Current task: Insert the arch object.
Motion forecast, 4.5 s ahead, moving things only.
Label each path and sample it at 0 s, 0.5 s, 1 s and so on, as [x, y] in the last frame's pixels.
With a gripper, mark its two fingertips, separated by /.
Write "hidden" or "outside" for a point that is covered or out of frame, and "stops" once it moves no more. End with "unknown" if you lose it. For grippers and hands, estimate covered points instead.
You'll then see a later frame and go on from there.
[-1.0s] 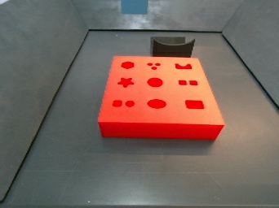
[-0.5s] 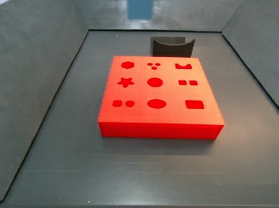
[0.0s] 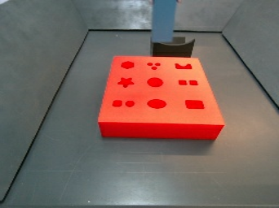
blue arch block: [163, 19] [174, 29] [185, 40] [189, 42] [193, 43] [195, 45] [191, 46] [187, 47] [186, 52] [182, 62]
gripper: [175, 2]/[154, 3] [183, 22]/[165, 23] [193, 33]/[176, 35] [199, 36]/[183, 37] [202, 37]/[185, 37] [204, 40]/[187, 40] [197, 41]/[181, 41] [196, 41]/[180, 41] [194, 47]/[178, 48] [189, 61]/[174, 61]

